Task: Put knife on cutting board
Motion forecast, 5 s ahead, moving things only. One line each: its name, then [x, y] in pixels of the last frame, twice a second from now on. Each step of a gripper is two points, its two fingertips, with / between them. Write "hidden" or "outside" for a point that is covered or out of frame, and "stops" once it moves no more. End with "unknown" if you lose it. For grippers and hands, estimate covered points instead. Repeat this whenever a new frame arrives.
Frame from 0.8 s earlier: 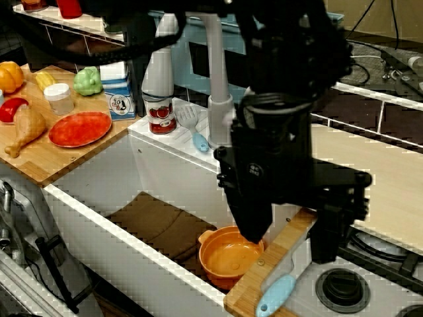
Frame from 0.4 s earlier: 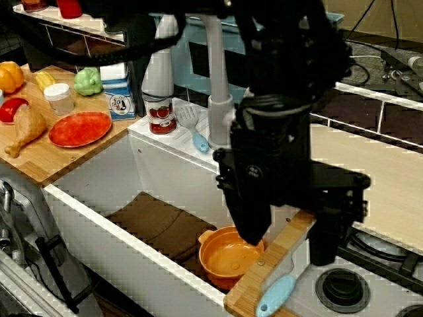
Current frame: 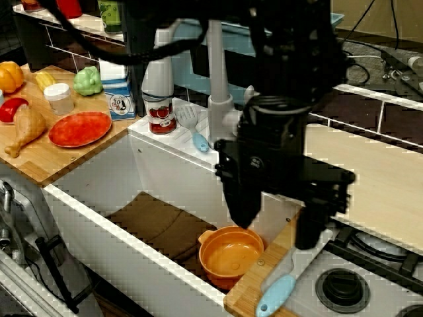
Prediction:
black robot gripper: [244, 226]/[305, 247] [246, 232]/[304, 253] [259, 260]/[318, 285] [249, 267]/[303, 294] [233, 273]/[284, 298] [238, 280]/[290, 303] [240, 285]/[293, 306] [240, 285]/[292, 305] [243, 290]/[295, 308] [245, 296]/[298, 315] [254, 303]/[290, 316]

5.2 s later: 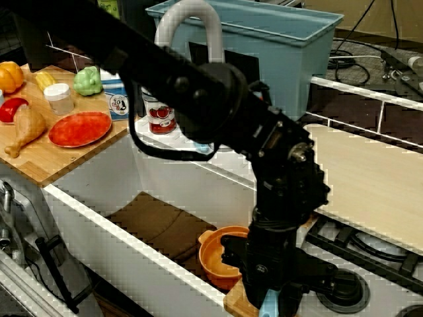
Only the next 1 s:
toy knife with blue handle: [286, 273] [282, 258] [325, 211]
black robot gripper: [258, 306]/[286, 316] [254, 288]/[285, 297] [307, 242]/[342, 248]

